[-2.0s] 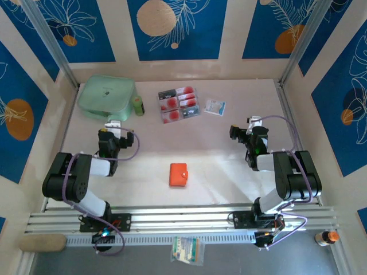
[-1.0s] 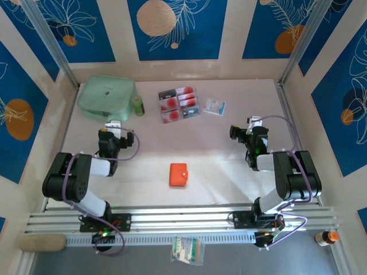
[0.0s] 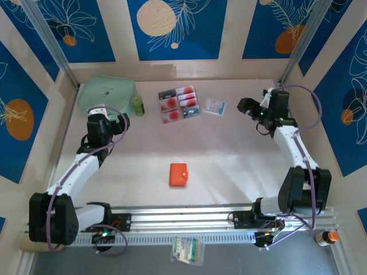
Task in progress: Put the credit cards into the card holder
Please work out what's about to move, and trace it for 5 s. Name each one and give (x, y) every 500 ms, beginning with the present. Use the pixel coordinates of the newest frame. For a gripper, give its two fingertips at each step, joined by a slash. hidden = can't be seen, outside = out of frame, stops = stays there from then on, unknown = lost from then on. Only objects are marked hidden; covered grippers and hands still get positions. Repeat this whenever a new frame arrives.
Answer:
clear tray of credit cards: (179, 105) (179, 105) (179, 105) (179, 105) (178, 105) (174, 109) (169, 115) (167, 117) (167, 117) (169, 118) (174, 124)
robot's left gripper: (103, 122)/(123, 116) (123, 117)/(140, 111) (146, 111)/(163, 107) (148, 114)/(165, 111) (146, 114)/(163, 111) (144, 113)/(162, 111) (142, 109)/(160, 108) (144, 113)/(161, 113) (148, 112)/(164, 112) (151, 114)/(167, 113) (158, 122)/(174, 122)
robot's right gripper: (241, 105)/(254, 112) (210, 93)/(219, 101) (201, 71)/(207, 79) (194, 79)/(198, 87) (191, 79)/(193, 87) (186, 92)/(188, 99) (183, 100)/(186, 107) (204, 87)/(209, 95) (209, 112)/(219, 116) (214, 123)/(230, 127) (199, 139)/(212, 141)

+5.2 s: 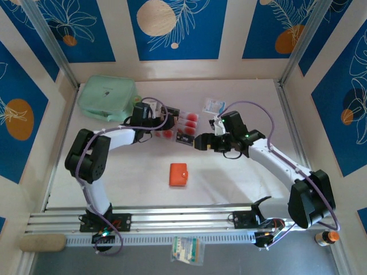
orange card holder: (178, 175) (178, 175) (178, 175) (178, 175) (178, 175) (178, 175) (177, 174) (180, 159) (180, 138) (174, 130) (170, 132)
robot's left gripper: (157, 121)/(173, 120) (153, 112)/(169, 109) (144, 121)/(161, 115) (142, 124)/(159, 118) (142, 137)/(158, 130) (142, 137)/(158, 131) (142, 137)/(158, 131) (144, 138)/(160, 131) (159, 127)/(168, 118) (167, 122)/(172, 114) (169, 121)/(172, 116)
robot's right gripper: (196, 145)/(209, 146) (187, 151)/(199, 153) (178, 143)/(189, 146) (184, 133)/(194, 135) (182, 174)/(192, 174) (184, 180)/(190, 181) (182, 180)/(187, 182) (184, 175)/(184, 175) (187, 138)/(187, 138) (180, 136)/(180, 136) (178, 136)/(178, 136)

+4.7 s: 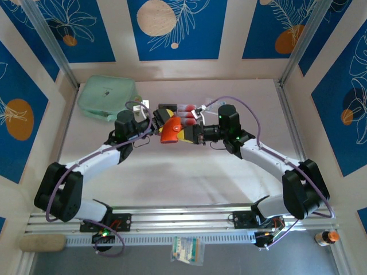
orange card holder: (171, 130) (170, 133) (169, 136) (169, 142) (168, 144) (168, 145) (168, 147) (174, 141) (177, 124) (175, 117) (176, 117)
robot's left gripper: (168, 121)/(173, 114) (170, 120)/(171, 117) (168, 124)/(168, 123) (168, 130)/(169, 129) (168, 132)/(169, 132) (168, 133)/(169, 132) (170, 135)/(170, 134) (172, 128)/(173, 127) (170, 112)/(170, 111) (167, 106)/(167, 105) (167, 105)/(167, 104)
robot's right gripper: (178, 136)/(178, 136) (178, 136)/(178, 136) (192, 134)/(197, 137) (172, 135)/(182, 135) (174, 143)/(184, 143) (173, 145)/(180, 145) (176, 148)/(176, 148) (199, 164)/(199, 164) (196, 139)/(201, 142) (186, 131)/(189, 136) (184, 130)/(187, 134)

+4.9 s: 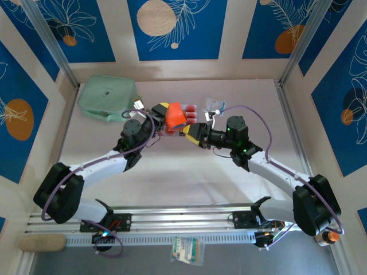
orange card holder: (175, 117) (176, 117) (177, 118) (178, 118) (178, 118) (178, 118) (178, 118) (179, 117) (179, 117) (180, 118) (184, 132)
robot's left gripper: (167, 105)/(167, 104) (168, 107)/(168, 106) (169, 107)/(169, 106) (170, 107)/(170, 106) (171, 108)/(171, 107) (171, 108)/(171, 107) (171, 107)/(171, 106) (171, 107)/(171, 106) (172, 106)/(172, 105) (173, 107)/(173, 106) (161, 128)/(167, 117)
robot's right gripper: (184, 130)/(187, 134) (185, 127)/(187, 131) (185, 124)/(187, 128) (188, 129)/(190, 133) (189, 127)/(191, 131) (188, 126)/(189, 129) (186, 126)/(187, 130) (186, 125)/(187, 130) (185, 125)/(186, 129) (186, 122)/(186, 122) (191, 136)/(191, 136)

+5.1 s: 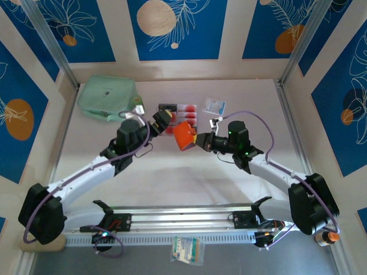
orange card holder: (185, 136) (184, 143) (184, 150) (187, 152) (186, 153) (185, 154) (182, 156) (178, 159) stops
robot's left gripper: (158, 123)/(169, 114) (166, 127)/(185, 125) (164, 136)/(184, 137) (156, 145)/(176, 146) (148, 147)/(169, 150) (160, 140)/(180, 140) (152, 155)/(172, 157) (147, 156)/(166, 160) (146, 153)/(165, 158) stops
robot's right gripper: (192, 139)/(192, 139) (190, 152)/(190, 152) (192, 151)/(192, 151) (198, 152)/(198, 152) (197, 153)/(197, 153) (193, 157)/(193, 157) (192, 157)/(192, 157) (189, 160)/(189, 160) (189, 157)/(195, 161) (190, 150)/(200, 153) (196, 156)/(198, 156)

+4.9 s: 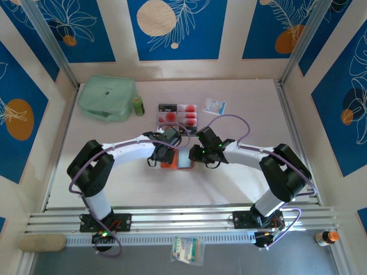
clear tray of credit cards: (177, 120) (177, 120) (177, 120) (177, 120) (177, 120) (177, 120) (177, 120) (178, 120) (180, 120) (189, 120) (196, 120)
robot's left gripper: (147, 152)/(166, 157) (146, 153)/(165, 159) (146, 155)/(165, 160) (146, 153)/(165, 158) (146, 152)/(166, 156) (144, 150)/(164, 152) (129, 134)/(148, 129) (130, 120)/(149, 115) (132, 121)/(150, 117) (144, 119)/(162, 116) (147, 121)/(166, 118)
robot's right gripper: (193, 156)/(198, 157) (198, 157)/(198, 157) (194, 154)/(194, 154) (200, 151)/(204, 153) (194, 153)/(194, 153) (177, 158)/(177, 158) (174, 161)/(174, 161) stops

